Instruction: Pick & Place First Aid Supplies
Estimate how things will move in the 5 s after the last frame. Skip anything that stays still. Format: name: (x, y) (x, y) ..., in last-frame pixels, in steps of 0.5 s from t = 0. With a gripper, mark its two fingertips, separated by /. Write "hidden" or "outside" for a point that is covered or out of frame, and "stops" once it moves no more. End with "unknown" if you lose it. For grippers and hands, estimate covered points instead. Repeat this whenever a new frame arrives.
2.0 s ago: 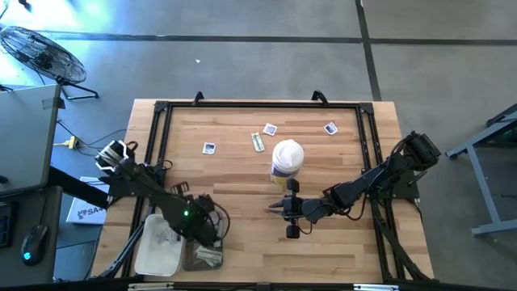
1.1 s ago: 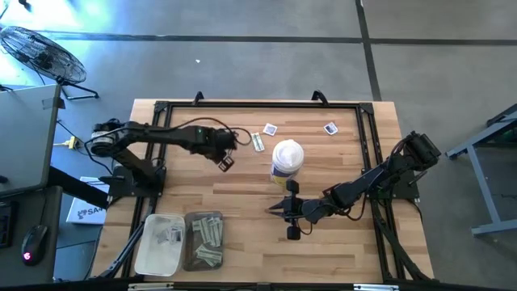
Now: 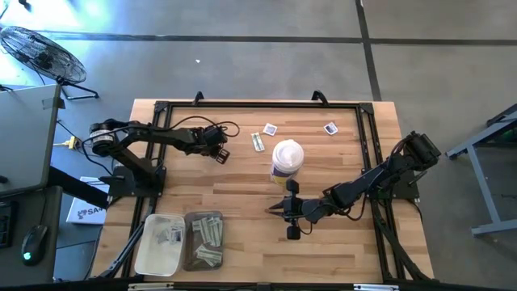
robot's left gripper: (214, 146)/(217, 148) (216, 146)/(219, 147) (214, 146)/(219, 149) (216, 147)/(217, 148) (216, 161)/(216, 161) (173, 223)/(173, 223) (166, 231)/(168, 234) (162, 219)/(166, 225) (160, 220)/(164, 226) (158, 216)/(162, 223) (158, 225)/(162, 232)

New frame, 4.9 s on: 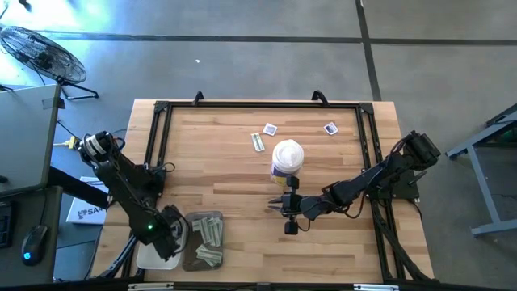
robot's left gripper: (156, 223)/(159, 230) (195, 208)/(198, 216) (244, 173)/(246, 181) (256, 146)/(259, 153) (260, 142)/(263, 148) (260, 146)/(262, 152) (261, 149)/(261, 150) (260, 157)/(260, 158) (256, 146)/(258, 151) (256, 142)/(259, 148) (258, 147)/(258, 147)

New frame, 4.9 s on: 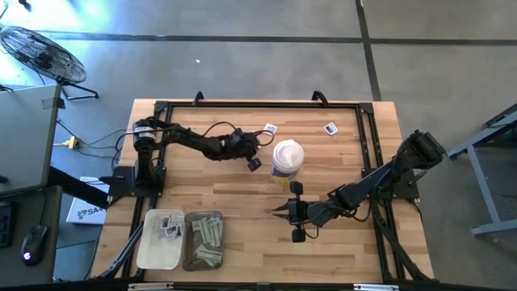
wrapped adhesive bandage: hidden (255, 144) (256, 144) (256, 144) (256, 144) hidden (259, 149) (242, 185) hidden hidden hidden
robot's left gripper: (257, 146)/(257, 147) (261, 159)/(261, 159) (257, 149)/(259, 153) (257, 148)/(259, 153) (258, 150)/(258, 150) (258, 151)/(258, 151) (261, 157)/(261, 157) (249, 184)/(249, 184) (207, 244)/(207, 244) (204, 241)/(204, 241) (203, 237)/(202, 242)

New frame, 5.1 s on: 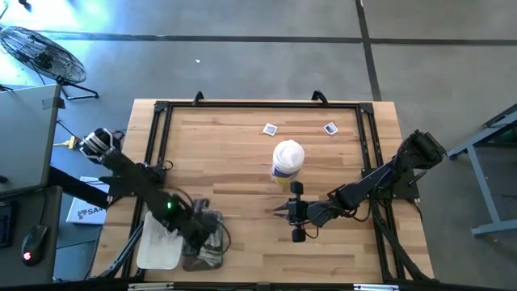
robot's left gripper: (211, 229)/(210, 234) (250, 176)/(250, 181) (256, 146)/(259, 151) (262, 128)/(267, 132) (260, 121)/(265, 125) (260, 121)/(264, 126) (262, 125)/(265, 131) (253, 129)/(257, 135) (241, 138)/(245, 144) (248, 141)/(251, 147) (252, 142)/(256, 148)

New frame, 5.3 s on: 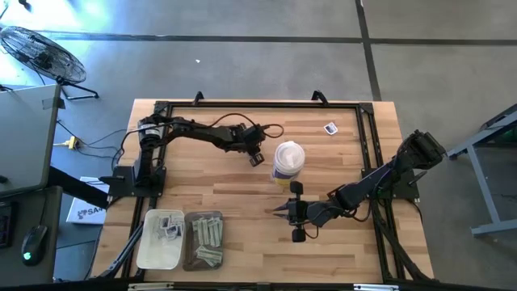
small square wipe packet: hidden hidden hidden hidden hidden hidden hidden (205, 207) (187, 221) (177, 231) hidden
robot's left gripper: (253, 142)/(255, 146) (251, 140)/(254, 145) (248, 144)/(250, 150) (249, 148)/(249, 149) (250, 147)/(250, 147) (249, 146)/(249, 146) (250, 152)/(250, 152) (225, 191)/(225, 191) (172, 232)/(172, 232) (165, 232)/(166, 236) (181, 212)/(183, 219)
robot's right gripper: (273, 214)/(273, 211) (273, 214)/(273, 211) (274, 214)/(274, 211) (274, 214)/(274, 211) (274, 214)/(274, 211) (274, 214)/(274, 211) (274, 214)/(274, 211) (274, 214)/(274, 211) (273, 211)/(273, 208) (273, 210)/(273, 207) (292, 192)/(292, 189)

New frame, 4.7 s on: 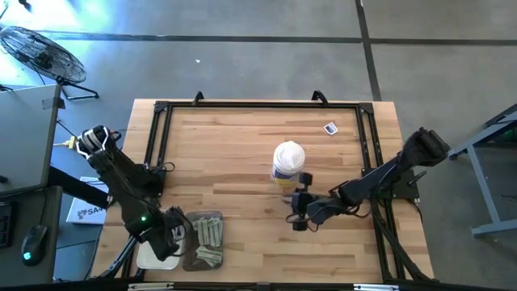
robot's left gripper: (165, 228)/(167, 234) (195, 197)/(196, 204) (201, 178)/(204, 184) (202, 179)/(205, 186) (202, 186)/(204, 193) (203, 189)/(205, 196) (205, 191)/(207, 198) (205, 188)/(208, 195) (205, 187)/(208, 194) (205, 184)/(209, 191) (212, 178)/(216, 184)
robot's right gripper: (278, 202)/(278, 199) (300, 181)/(300, 179) (324, 127)/(325, 127) (327, 118)/(327, 118) (328, 127)/(332, 126) (328, 135)/(333, 133) (328, 135)/(333, 133) (327, 134)/(330, 132) stops

